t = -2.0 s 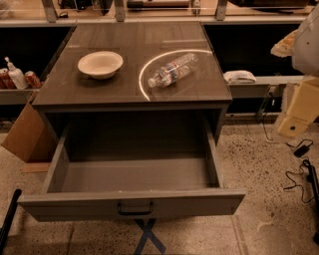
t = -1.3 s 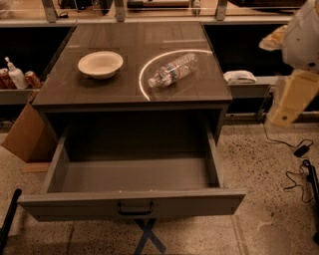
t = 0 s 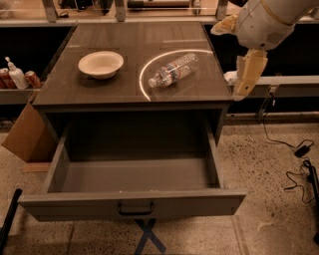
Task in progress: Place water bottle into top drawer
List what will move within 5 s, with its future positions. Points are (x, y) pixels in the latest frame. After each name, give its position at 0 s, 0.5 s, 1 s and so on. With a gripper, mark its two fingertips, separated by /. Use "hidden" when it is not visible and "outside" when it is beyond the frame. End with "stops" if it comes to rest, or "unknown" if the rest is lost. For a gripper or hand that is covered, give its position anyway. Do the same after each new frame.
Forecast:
robot gripper with yellow fingers: (212, 31)/(237, 98) (199, 32)/(224, 94) (186, 33)/(211, 90) (179, 34)/(201, 89) (173, 36)/(191, 89) (168, 40)/(186, 91) (165, 43)/(182, 93) (165, 45)/(180, 94) (167, 54)/(177, 90) (169, 60)/(174, 84) (167, 58)/(173, 81)

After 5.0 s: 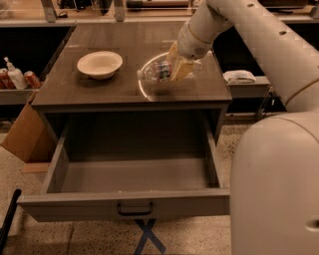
clear plastic water bottle: (171, 71) (171, 75) (171, 92) (168, 96) (166, 104) (163, 118) (160, 135) (162, 143) (162, 147) (162, 151) (163, 151)
robot gripper with yellow fingers: (167, 58)/(173, 81) (167, 62)/(173, 87) (168, 78)/(172, 104) (165, 83)/(170, 108) (164, 91)/(168, 116) (162, 106)/(163, 130) (159, 126)/(159, 146) (161, 134)/(160, 154) (162, 138)/(159, 156) (163, 142)/(158, 159) (164, 142)/(159, 159)

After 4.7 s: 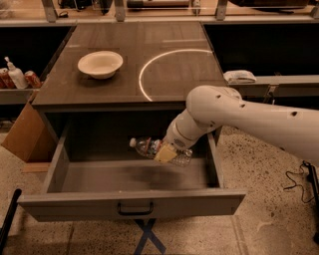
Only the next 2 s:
clear plastic water bottle: (162, 152) (164, 151) (167, 151) (170, 151) (173, 152)
robot gripper with yellow fingers: (163, 143)/(158, 160) (164, 142)/(160, 159) (167, 139)/(161, 162) (171, 135)/(161, 166) (174, 130)/(162, 170)

